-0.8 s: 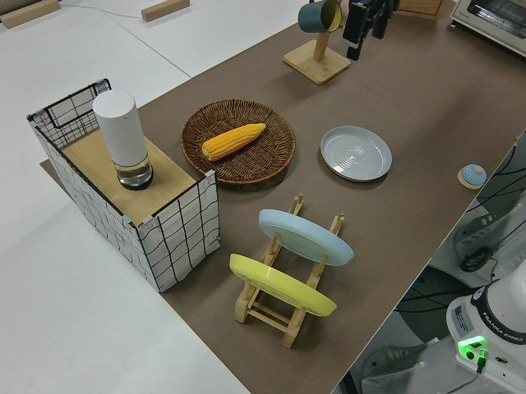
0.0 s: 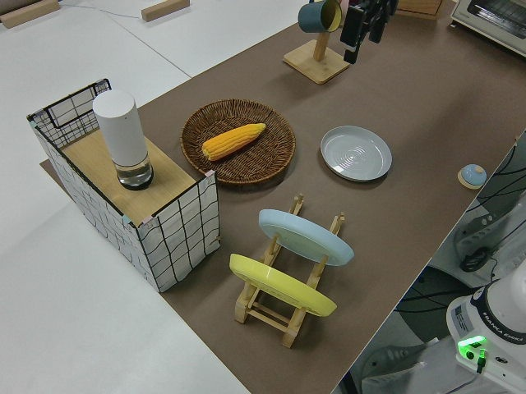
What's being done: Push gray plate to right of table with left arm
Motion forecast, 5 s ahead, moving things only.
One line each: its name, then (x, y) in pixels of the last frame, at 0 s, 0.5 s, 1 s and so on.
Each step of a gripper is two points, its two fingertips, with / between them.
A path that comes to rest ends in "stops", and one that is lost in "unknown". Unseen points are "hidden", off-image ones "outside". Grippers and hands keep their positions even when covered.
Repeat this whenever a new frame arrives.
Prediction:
gray plate: (356, 154) (356, 154) (356, 154) (356, 154) (356, 154) (356, 154) (361, 148) (366, 142) (372, 135) (390, 118) (404, 106)
black robot gripper: (350, 61)/(375, 41) (344, 77)/(368, 56) (339, 93)/(361, 71) (333, 115)/(354, 92) (330, 141)/(349, 117) (330, 173)/(346, 150) (338, 173)/(353, 150) (349, 164)/(363, 142) (359, 156)/(372, 134) (380, 139)/(393, 118) (397, 127)/(409, 107)

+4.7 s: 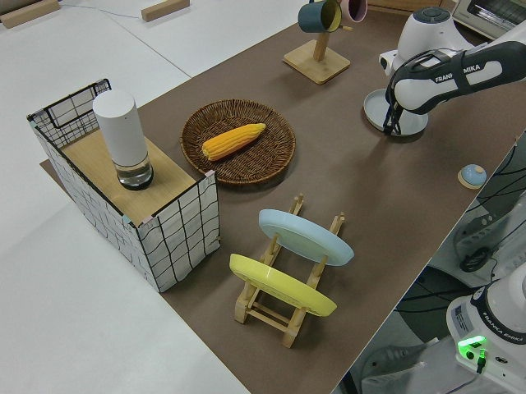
gray plate: (396, 112) (408, 103) (421, 93) (425, 90) (429, 87) stops
black robot gripper: (387, 134)/(399, 113) (401, 124)/(413, 104) (416, 115)/(427, 95) (420, 114)/(432, 94) (423, 115)/(436, 94) (403, 103)/(418, 82) (383, 91)/(401, 70) (365, 78)/(385, 57) (363, 60)/(385, 39) (361, 42)/(385, 22) (357, 42)/(380, 21)

